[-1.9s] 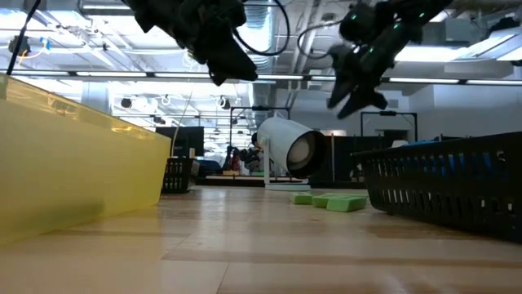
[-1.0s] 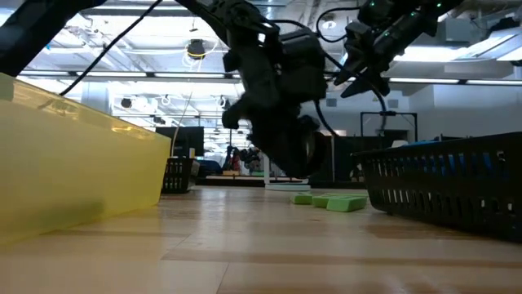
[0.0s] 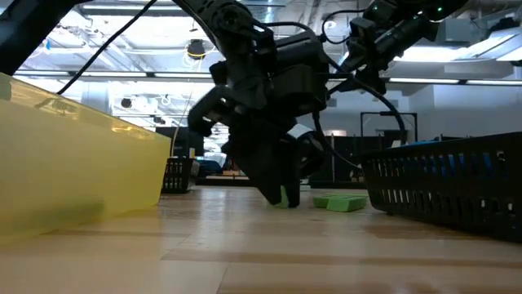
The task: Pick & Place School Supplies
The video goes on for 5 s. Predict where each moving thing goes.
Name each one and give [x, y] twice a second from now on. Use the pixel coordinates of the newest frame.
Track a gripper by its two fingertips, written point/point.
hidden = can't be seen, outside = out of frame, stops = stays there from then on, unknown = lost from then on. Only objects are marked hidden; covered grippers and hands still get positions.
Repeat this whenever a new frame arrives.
green eraser: [282, 198] [276, 199] [269, 200] [267, 200] [267, 200] [267, 200] [290, 204] [300, 194] [293, 194] stops
robot's left gripper: [275, 233]/[257, 230] [278, 236]/[277, 236] [300, 177]/[301, 177] [300, 141]/[315, 124] [258, 186]/[281, 174] [257, 206]/[284, 194] [267, 238]/[271, 236] [296, 185]/[296, 185] [300, 124]/[300, 124] [301, 115]/[308, 108] [278, 141]/[289, 132]
robot's right gripper: [334, 79]/[338, 91] [334, 77]/[338, 89] [332, 75]/[336, 87] [329, 66]/[332, 77] [332, 50]/[332, 62] [335, 44]/[334, 56] [335, 44]/[334, 55] [335, 42]/[334, 52] [335, 48]/[335, 58] [365, 90]/[365, 101] [333, 118]/[336, 129]

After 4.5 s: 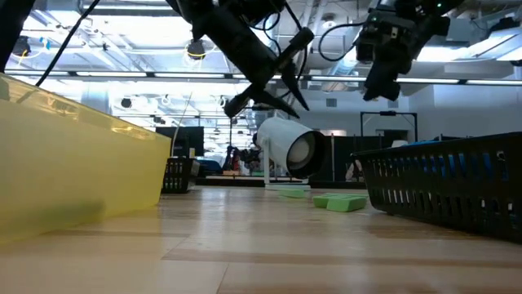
robot's left gripper: [301, 115]/[308, 108] [278, 141]/[289, 132] [275, 155]/[282, 148] [288, 173]/[300, 160] [297, 182]/[307, 170] [293, 187]/[304, 175] [284, 196]/[296, 184] [284, 195]/[296, 183] [288, 188]/[288, 187] [291, 185]/[291, 185] [296, 173]/[296, 173]
robot's right gripper: [365, 90]/[365, 101] [333, 118]/[336, 129] [310, 107]/[313, 118] [307, 101]/[310, 112] [308, 100]/[310, 112] [309, 99]/[310, 110] [311, 99]/[313, 110] [311, 99]/[313, 110] [311, 96]/[312, 108] [311, 94]/[312, 106] [305, 87]/[305, 98]

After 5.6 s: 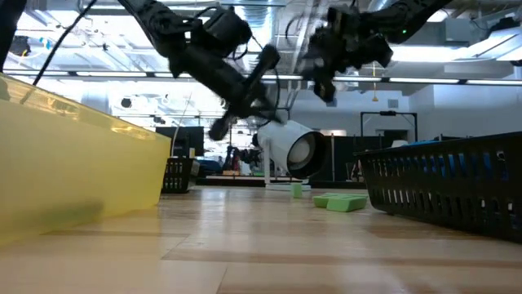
robot's left gripper: [285, 125]/[285, 125] [273, 133]/[273, 133] [297, 146]/[298, 145] [299, 145]/[315, 133] [309, 112]/[320, 99] [260, 60]/[268, 48] [208, 23]/[211, 9] [203, 9]/outside stops
robot's right gripper: [296, 60]/[295, 72] outside outside outside outside outside [293, 68]/[301, 77] [280, 115]/[296, 126] [286, 154]/[306, 161] [288, 159]/[306, 165] [290, 170]/[308, 175]

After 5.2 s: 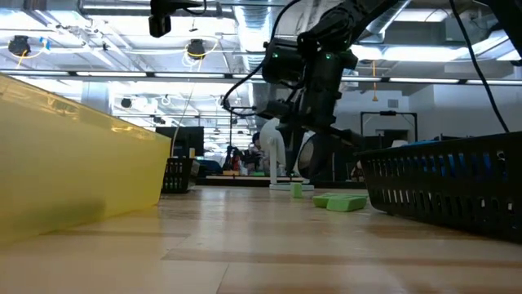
green eraser: [296, 190] [296, 190] [295, 190] [291, 188] [262, 166] [213, 96] hidden hidden hidden hidden hidden
robot's left gripper: [202, 6]/outside [202, 6]/outside [201, 5]/outside [201, 4]/outside [201, 6]/outside [198, 21]/[200, 7] [195, 23]/[197, 10] [196, 22]/[198, 8] [196, 21]/[198, 8] [197, 17]/[198, 3] [228, 34]/[228, 18]
robot's right gripper: [291, 174]/[309, 179] [290, 182]/[309, 188] [287, 189]/[305, 195] [288, 197]/[295, 199] [253, 163]/[254, 165] [207, 98]/[209, 100] [179, 125]/[180, 126] [159, 125]/[162, 129] [157, 112]/[172, 135] [193, 68]/[202, 87] [268, 26]/[275, 42]

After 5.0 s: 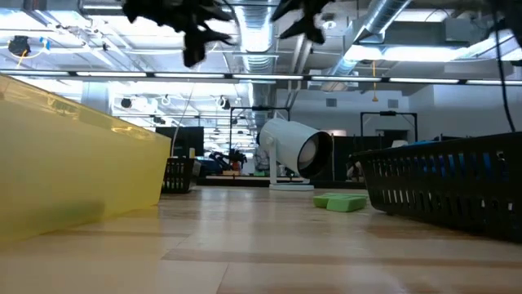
robot's left gripper: [231, 37]/[231, 21] [281, 95]/[282, 86] [304, 121]/[304, 119] [322, 148]/[322, 147] [322, 171]/[322, 171] [324, 183]/[324, 183] [341, 179]/[341, 179] [334, 204]/[334, 204] [328, 213]/[328, 213] [320, 215]/[320, 215] [309, 222]/[309, 222]
robot's right gripper: [272, 22]/[279, 39] outside/[330, 1] outside/[354, 6] outside outside outside outside outside outside stops

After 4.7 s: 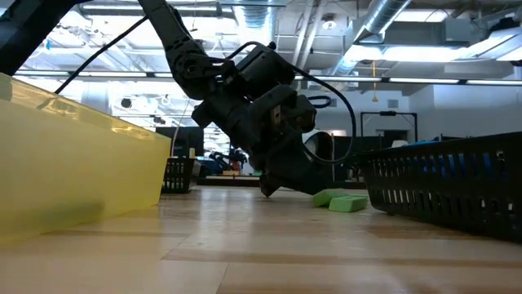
robot's left gripper: [313, 219]/[313, 219] [306, 223]/[306, 223] [305, 224]/[305, 224] [309, 227]/[309, 227] [313, 231]/[313, 230] [303, 198]/[303, 198] [333, 149]/[333, 149] [333, 121]/[333, 117] [324, 69]/[322, 54] [244, 61]/[246, 52] [202, 76]/[204, 65]
robot's right gripper: outside outside outside outside outside outside outside outside/[367, 1] outside/[350, 7] [341, 61]/[345, 72] [358, 70]/[366, 85]

